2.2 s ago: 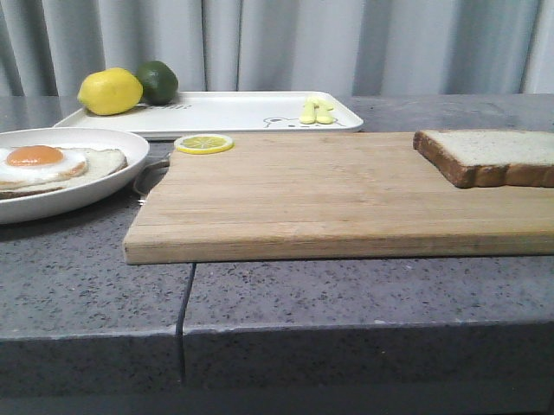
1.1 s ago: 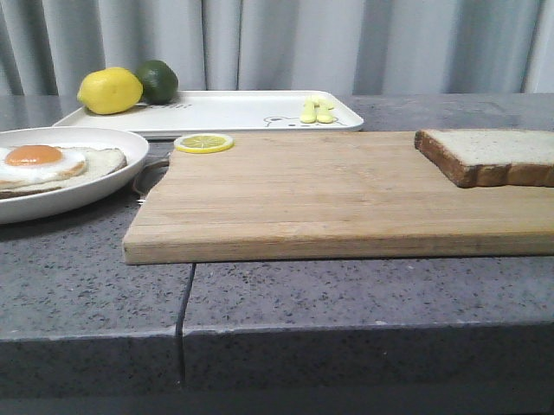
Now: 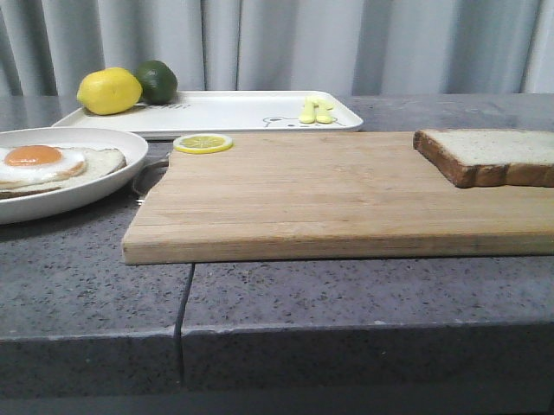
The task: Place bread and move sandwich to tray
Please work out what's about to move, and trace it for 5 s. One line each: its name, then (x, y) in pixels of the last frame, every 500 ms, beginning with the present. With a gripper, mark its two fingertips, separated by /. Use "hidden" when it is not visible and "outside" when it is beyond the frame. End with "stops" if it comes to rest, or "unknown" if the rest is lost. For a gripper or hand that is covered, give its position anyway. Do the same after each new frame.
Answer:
plain bread slice: (499, 157) (499, 157) (499, 157) (499, 157) (499, 157) (499, 157) (499, 157) (499, 157) (499, 158) (475, 138) (404, 77)

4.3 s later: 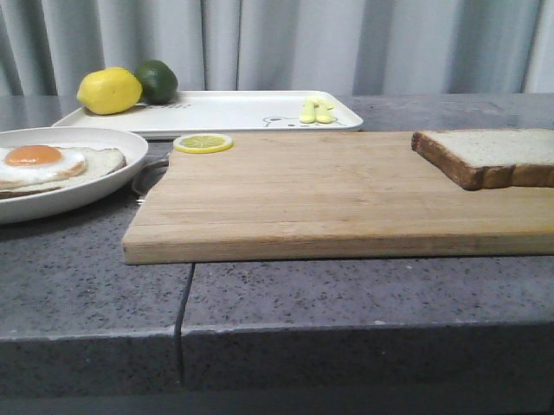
plain bread slice: (499, 158) (428, 97) (358, 37) (270, 10) (151, 56) (71, 111) (44, 137) (50, 140) stops
robot's right gripper: outside outside outside outside (182, 15)/(191, 27) (104, 91)/(114, 101) (100, 114)/(124, 135) (104, 91)/(153, 130) outside outside outside

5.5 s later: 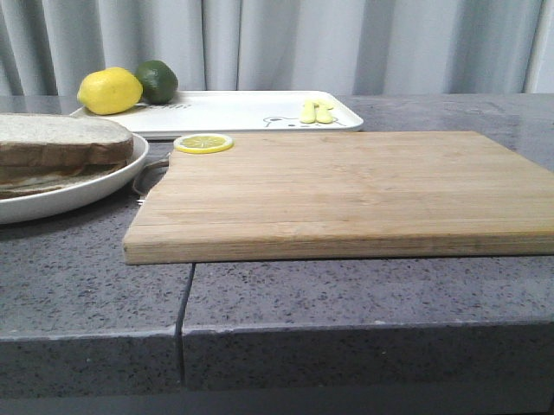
plain bread slice: (52, 140) (52, 140) (52, 140) (52, 140) (52, 140) (54, 141) (57, 141) (59, 142) (59, 142) (79, 113) (99, 38)
round white plate: (50, 174) (50, 174) (50, 174) (50, 174) (50, 174) (50, 174) (50, 174) (50, 174) (50, 174) (68, 147) (86, 63)
bread slice with fried egg: (48, 170) (48, 170) (48, 170) (48, 170) (48, 170) (48, 170) (48, 170) (48, 170) (48, 170) (65, 143) (82, 58)
robot's left gripper: outside outside outside outside outside outside outside outside outside outside (18, 31)/(19, 30)

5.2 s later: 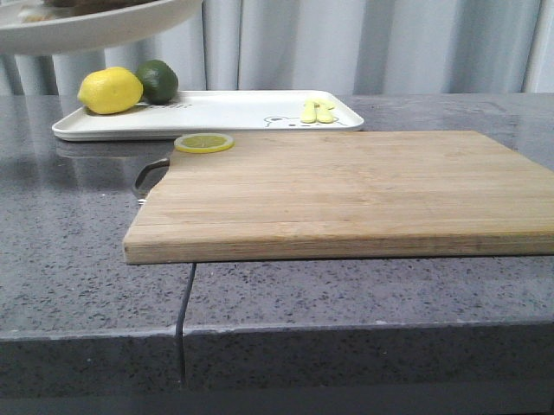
plain bread slice: (104, 1) (156, 0) (184, 13) (211, 41) (224, 72) (227, 88) stops
round white plate: (91, 19) (127, 12) (176, 35) (200, 66) (212, 95) (214, 108) stops
bread slice with fried egg: (87, 13) (150, 10) hidden hidden (215, 92) (216, 105) stops
robot's left gripper: outside outside (154, 12)/(155, 10) (170, 37)/(171, 36) (182, 59)/(183, 58) (184, 73)/(185, 72) (184, 78)/(185, 77) (183, 80)/(187, 76) (157, 78)/(180, 57) outside outside

